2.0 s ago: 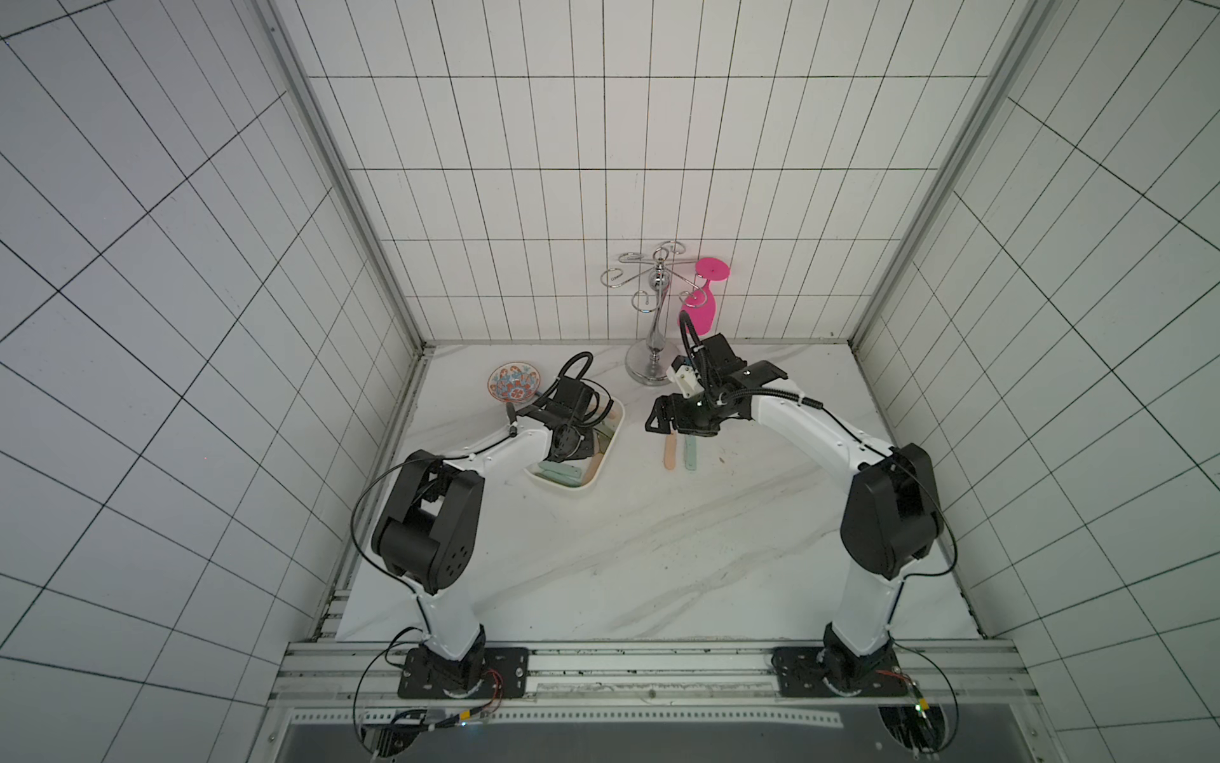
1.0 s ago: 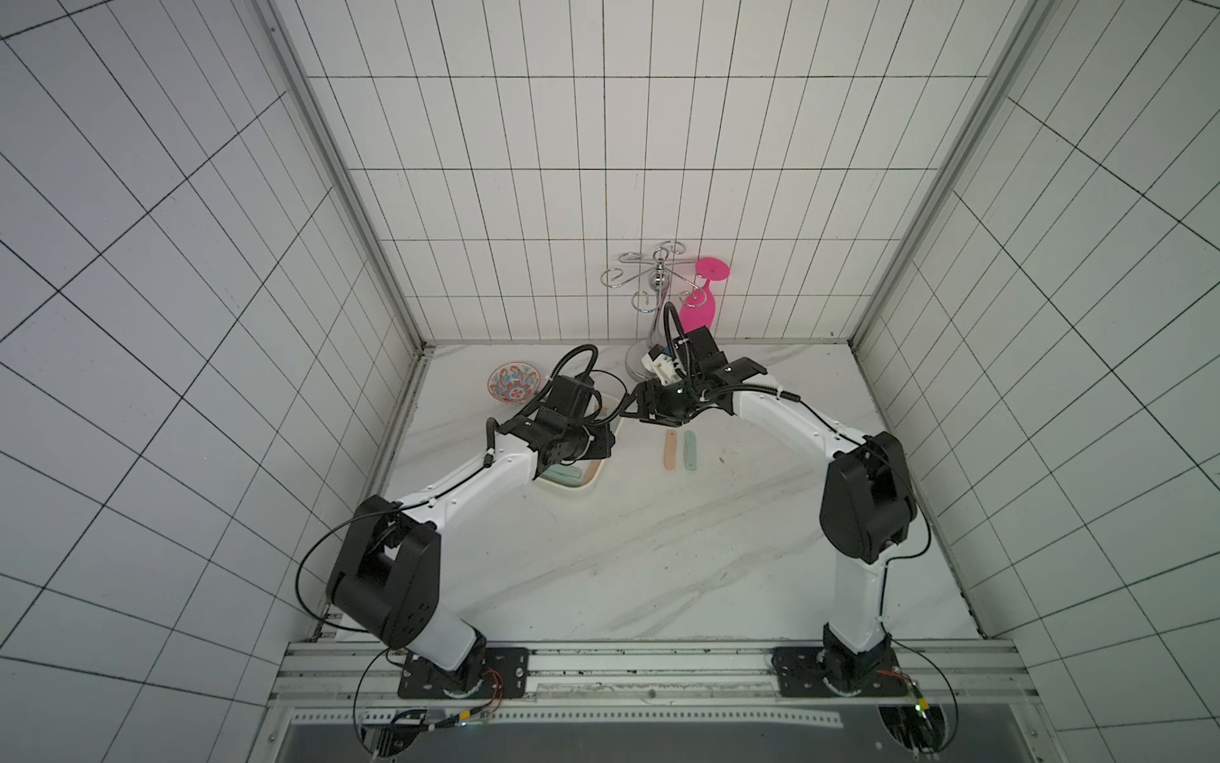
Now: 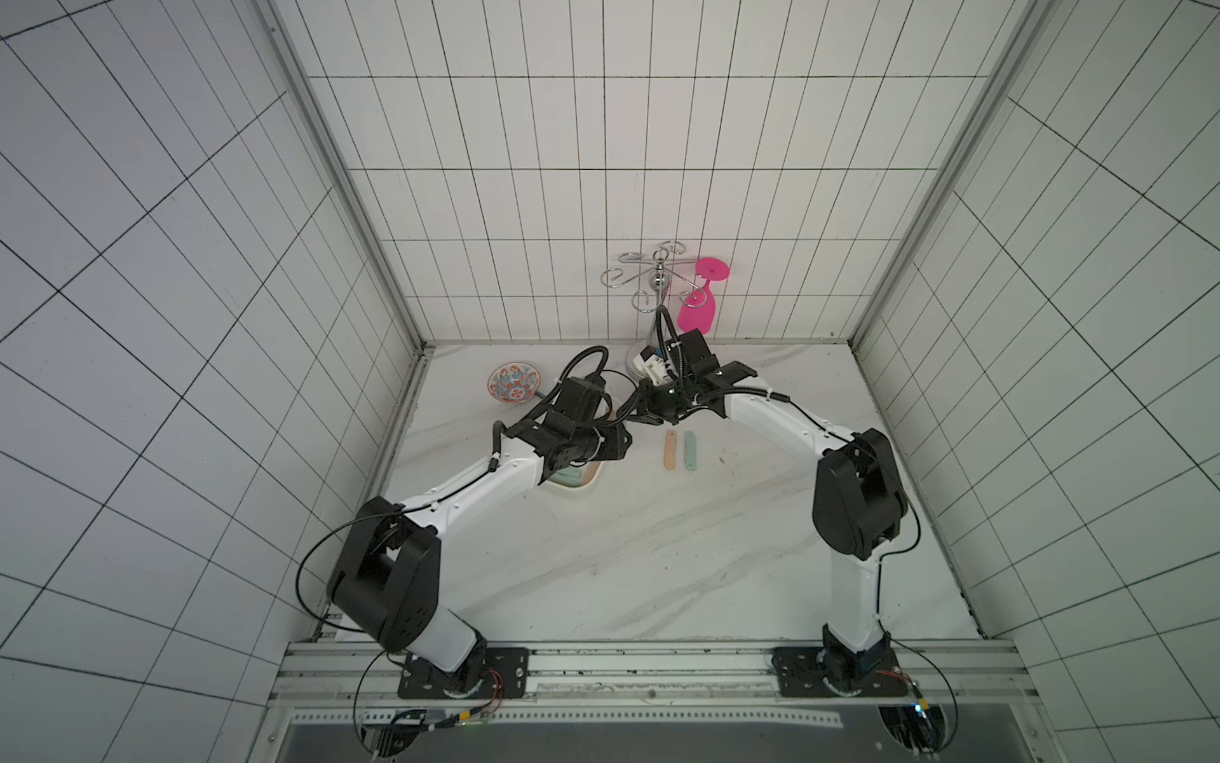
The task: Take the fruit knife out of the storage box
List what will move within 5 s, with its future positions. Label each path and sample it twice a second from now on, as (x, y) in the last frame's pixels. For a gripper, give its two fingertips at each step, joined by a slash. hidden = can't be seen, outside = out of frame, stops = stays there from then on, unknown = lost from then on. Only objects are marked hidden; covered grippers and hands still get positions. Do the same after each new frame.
mint green fruit knife: (627, 420) (670, 425) (703, 447) (712, 460) stops
left gripper: (625, 450)/(631, 437) (609, 444)/(619, 425) (599, 441)/(610, 423) (599, 443)/(611, 426) (600, 444)/(612, 427) (600, 444)/(612, 427) (596, 445)/(608, 429) (583, 448)/(600, 435) stops
right gripper: (621, 416)/(625, 420) (667, 412)/(671, 415) (699, 434)/(703, 437) (707, 446)/(712, 449) (705, 438)/(712, 442) (705, 436)/(716, 441) (704, 431)/(727, 437) (704, 417)/(737, 422) (694, 413)/(730, 417) stops

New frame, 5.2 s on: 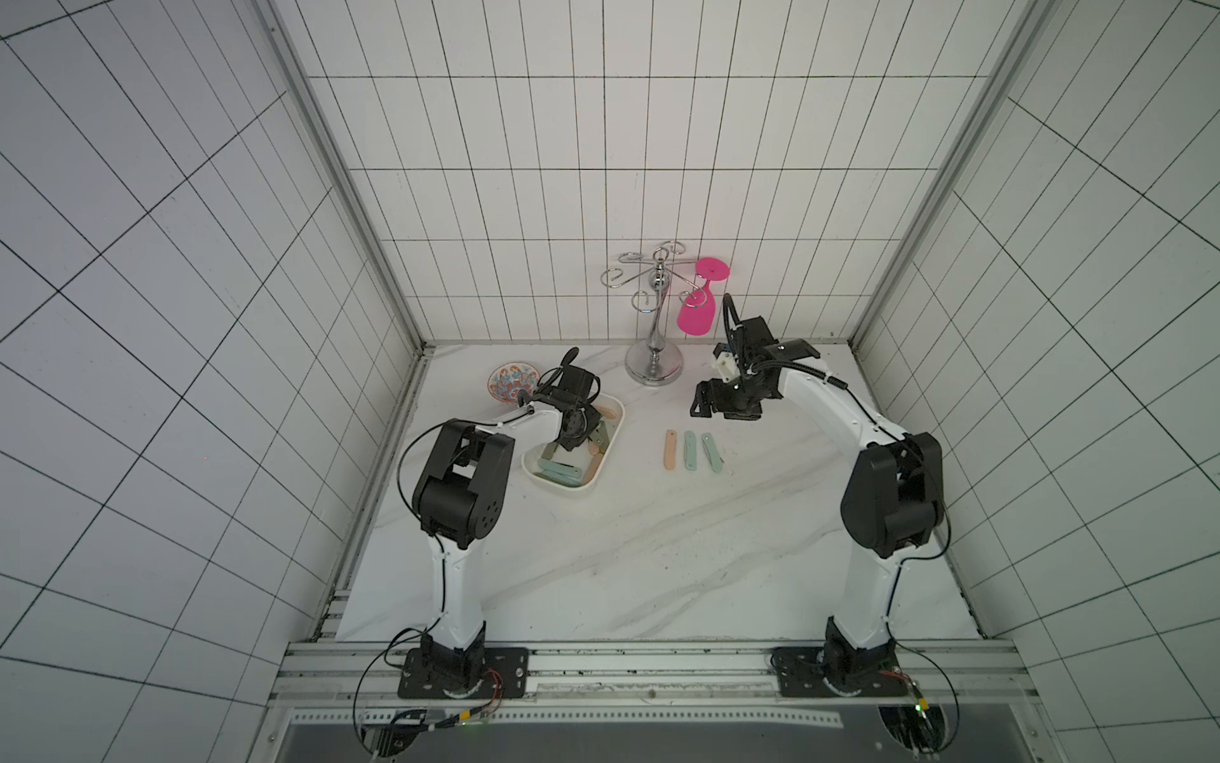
olive green fruit knife: (593, 435) (591, 433) (592, 428) (596, 423) (609, 422) (615, 420) (616, 417) (618, 413) (679, 410) (718, 430) (729, 444)
left gripper: (578, 444)/(591, 433) (581, 437)/(589, 431) (586, 427)/(592, 422) (592, 418)/(598, 412) (609, 416)/(614, 410) (613, 413)/(619, 407) (613, 414)/(622, 404) (612, 417)/(625, 400) (604, 413)/(616, 394) (605, 419)/(617, 402) (606, 423)/(618, 406)
right gripper: (692, 414)/(728, 418) (688, 414)/(724, 418) (673, 415)/(703, 419) (652, 416)/(676, 421) (624, 422)/(642, 428) (615, 430)/(628, 434) (615, 432)/(622, 435) (618, 430)/(622, 434) (676, 428)/(681, 431) (713, 444)/(719, 448) (723, 457)/(729, 461)

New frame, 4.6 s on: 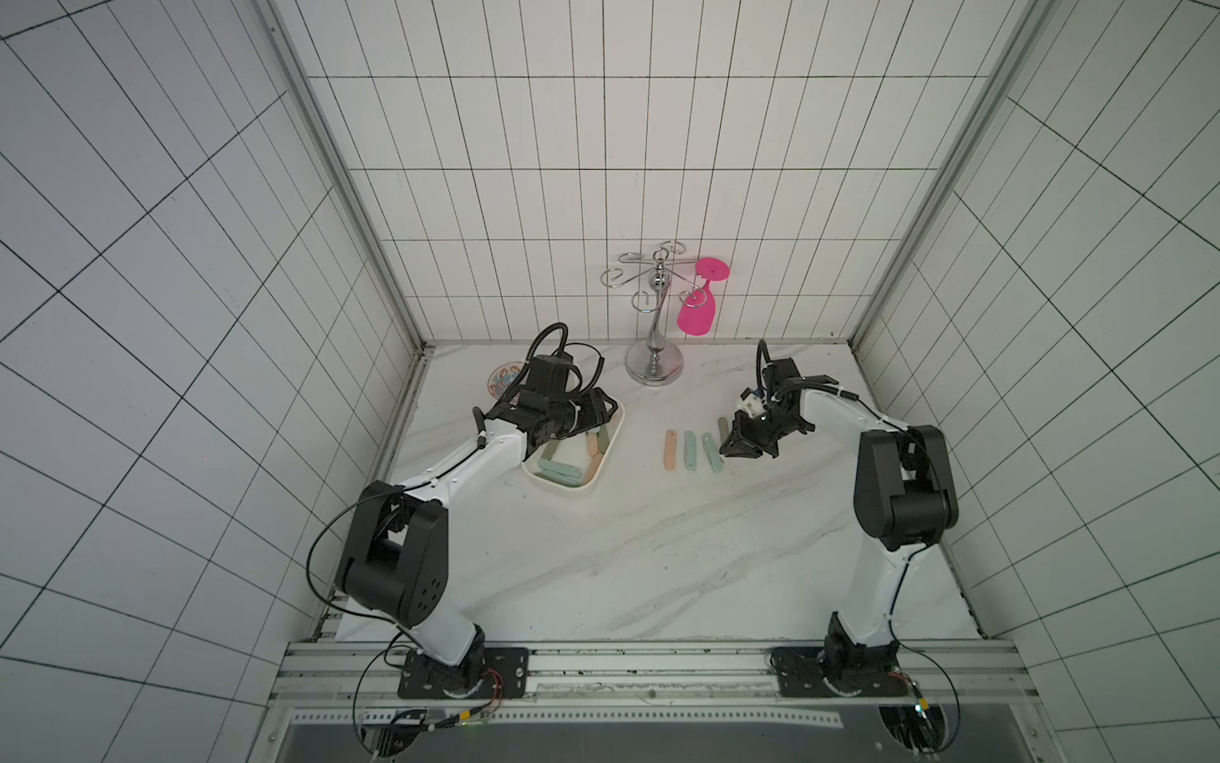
left gripper: (606, 422)/(618, 404) (606, 423)/(618, 406) (608, 423)/(620, 406) (609, 425)/(620, 408) (613, 425)/(623, 408) (613, 427)/(622, 409) (612, 427)/(621, 410) (609, 429)/(618, 412) (601, 432)/(611, 415) (588, 440)/(605, 423) (570, 447)/(600, 424)
right gripper: (721, 450)/(726, 454) (724, 460)/(730, 464) (726, 462)/(734, 465) (728, 456)/(748, 465) (734, 442)/(757, 449) (730, 436)/(750, 444) (722, 433)/(739, 443) (719, 433)/(738, 443) (720, 440)/(743, 446) (717, 431)/(751, 435) (711, 416)/(749, 420)

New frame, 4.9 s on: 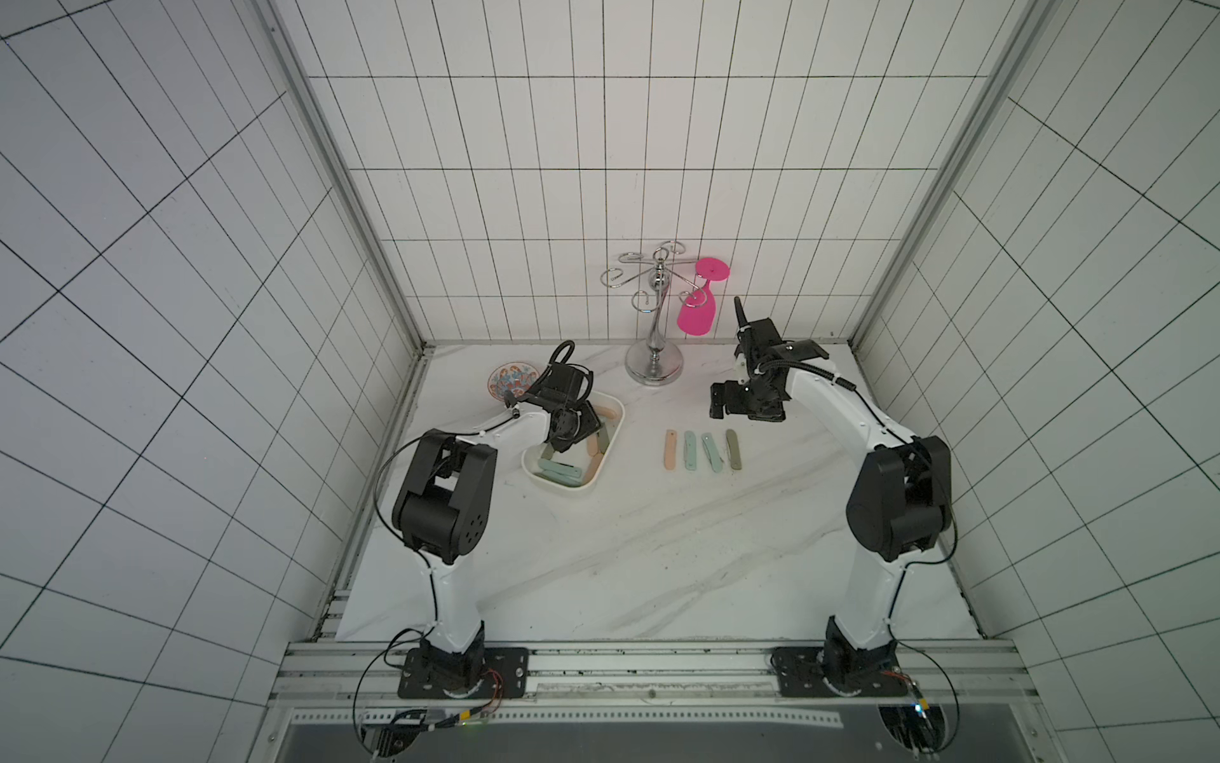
mint green fruit knife: hidden hidden (589, 427) (587, 425) (587, 424) (587, 423) (610, 430) (627, 430) (631, 430) (636, 427) (640, 425)
left gripper: (570, 448)/(600, 425) (570, 443)/(599, 421) (571, 437)/(596, 419) (577, 431)/(589, 421) (580, 428)/(589, 420) (583, 425)/(589, 420) (615, 428)/(619, 423) (631, 428)/(634, 422) (635, 428)/(639, 423) stops
right gripper: (713, 416)/(751, 420) (706, 418)/(745, 421) (699, 420)/(739, 422) (692, 420)/(730, 422) (681, 421)/(718, 424) (671, 422)/(705, 425) (641, 406)/(667, 411) (627, 404)/(651, 410) stops

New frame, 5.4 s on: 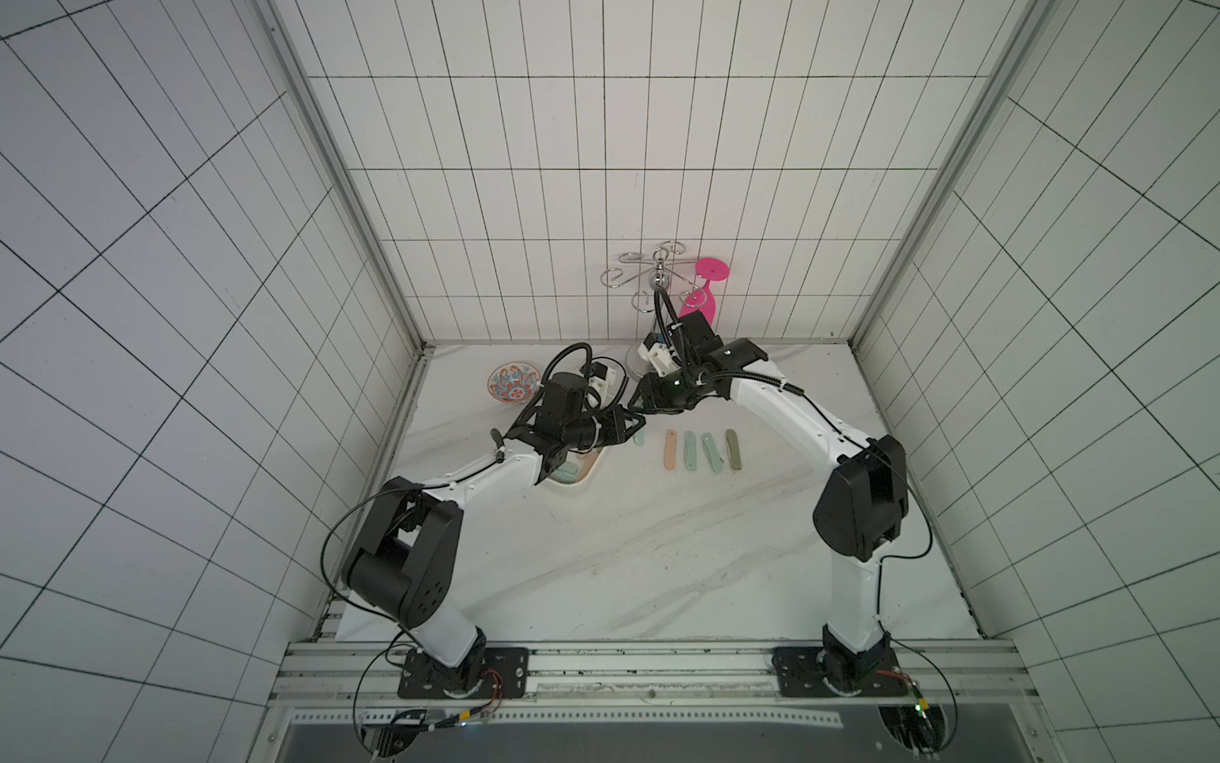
left gripper: (640, 425)/(644, 420) (635, 431)/(644, 418) (605, 429)/(618, 411) (597, 430)/(609, 413) (597, 432)/(608, 415) (597, 433)/(608, 416) (597, 433)/(608, 416) (594, 434)/(606, 417) (585, 437)/(599, 422) (572, 440)/(596, 426) (563, 440)/(597, 427)
right gripper: (631, 406)/(639, 410) (633, 406)/(639, 410) (639, 422)/(647, 424) (647, 430)/(654, 432) (647, 432)/(656, 434) (646, 433)/(656, 435) (644, 433)/(660, 436) (643, 428)/(666, 431) (641, 406)/(677, 409) (644, 396)/(687, 397) (647, 401)/(691, 401)

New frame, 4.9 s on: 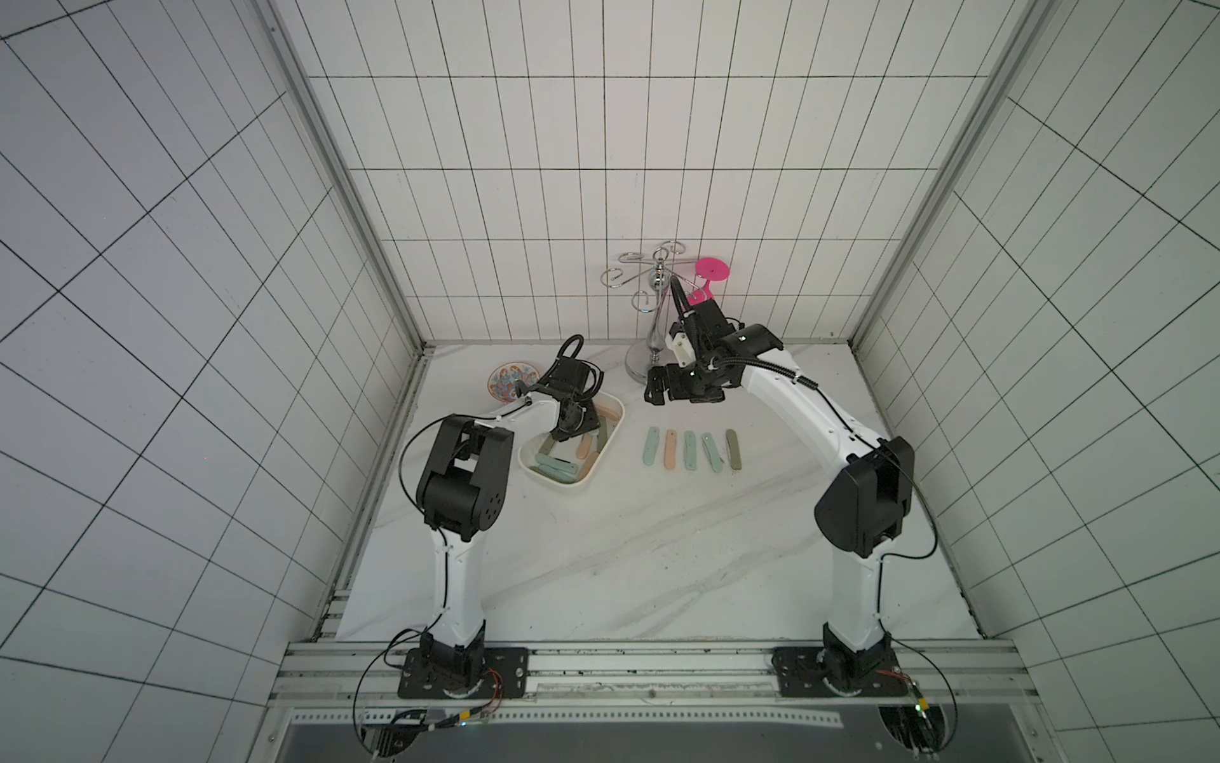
left gripper: (562, 441)/(597, 427) (567, 437)/(595, 427) (575, 435)/(587, 429) (581, 432)/(589, 427) (593, 429)/(598, 423) (616, 429)/(620, 423) (632, 427)/(636, 422) stops
right gripper: (646, 401)/(690, 401) (649, 401)/(693, 401) (649, 402)/(692, 402) (646, 401)/(685, 402) (639, 397)/(672, 402) (626, 395)/(654, 404) (617, 402)/(641, 411) (619, 408)/(637, 414) (622, 407)/(633, 411) (623, 408)/(636, 413) (618, 410)/(640, 418)

